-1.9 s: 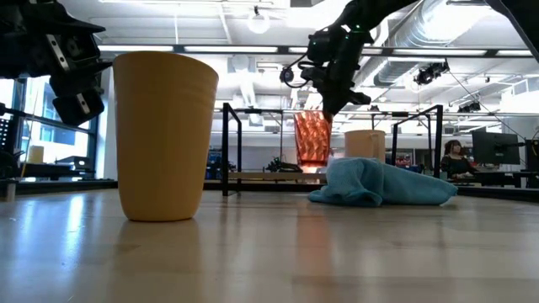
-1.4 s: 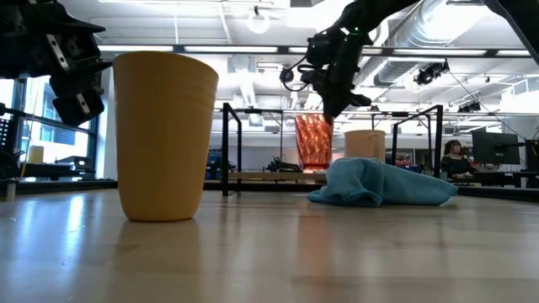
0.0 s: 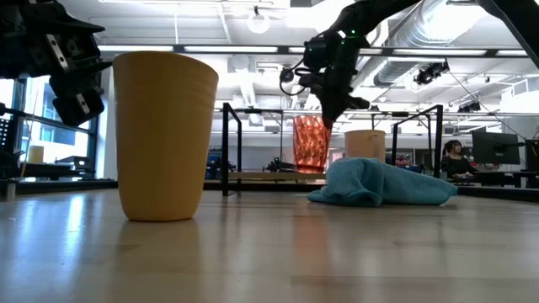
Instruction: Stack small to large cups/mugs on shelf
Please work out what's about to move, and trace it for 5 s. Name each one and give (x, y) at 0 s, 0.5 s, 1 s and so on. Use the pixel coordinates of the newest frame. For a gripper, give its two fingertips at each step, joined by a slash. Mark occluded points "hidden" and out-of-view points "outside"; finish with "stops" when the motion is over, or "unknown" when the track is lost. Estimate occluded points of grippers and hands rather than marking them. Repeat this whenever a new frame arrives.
robot's left gripper: (113, 61)/(101, 32) (113, 61)/(101, 32) (113, 61)/(101, 32) (113, 61)/(101, 32) (113, 61)/(101, 32) (113, 60)/(101, 32) (113, 61)/(101, 32) (113, 61)/(101, 32) (113, 61)/(101, 33) (110, 68)/(102, 39) (137, 41)/(127, 9)
robot's right gripper: (326, 128)/(326, 128) (327, 121)/(327, 121) (326, 124)/(326, 124) (325, 125)/(325, 125) (325, 124)/(325, 124) (324, 124)/(324, 124) (321, 123)/(324, 124) (321, 123)/(325, 125) (321, 109)/(328, 112) (336, 41)/(340, 48) outside

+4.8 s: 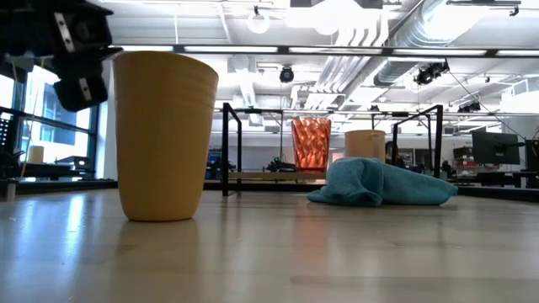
yellow plastic cup: (164, 135) (164, 135) (164, 135) (164, 135) (164, 135) (164, 135) (164, 135) (164, 135) (165, 134) (167, 133) (182, 128)
robot's left gripper: (119, 49)/(109, 17) (168, 55)/(160, 26) (187, 65)/(180, 41) (192, 62)/(187, 43) (192, 67)/(189, 49) (183, 70)/(178, 52) (173, 82)/(167, 64) (172, 99)/(166, 82) (183, 98)/(181, 91) (177, 96)/(177, 95) (185, 92)/(185, 92)

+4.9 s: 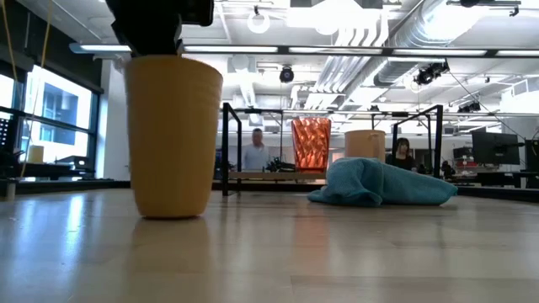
yellow plastic cup: (173, 135) (221, 102) (254, 94) (280, 98) (273, 108) (267, 119) (264, 126) (263, 132) (262, 138) stops
robot's left gripper: (181, 96)/(181, 96) (212, 75)/(212, 75) (237, 70)/(237, 70) (265, 73)/(265, 73) (259, 84)/(259, 84) (249, 92)/(249, 92) (255, 110)/(255, 110) (254, 111)/(254, 111) (251, 112)/(251, 112) (253, 117)/(253, 117) (255, 120)/(255, 120)

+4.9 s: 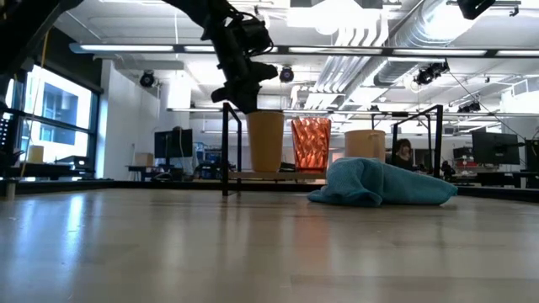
robot's left gripper: (255, 120)/(255, 120) (255, 120)/(255, 120) (254, 121)/(255, 121) (254, 121)/(256, 120) (254, 121)/(255, 120) (260, 108)/(262, 107) (254, 90)/(255, 89) outside outside outside outside

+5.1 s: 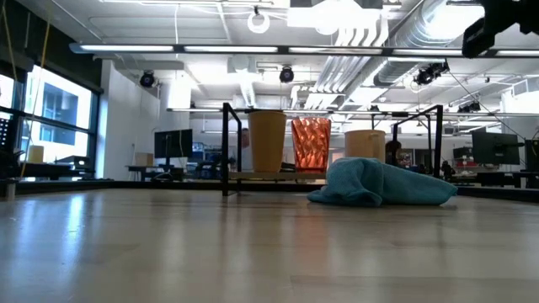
robot's right gripper: outside outside outside outside (437, 33)/(429, 42) (433, 65)/(426, 73) stops

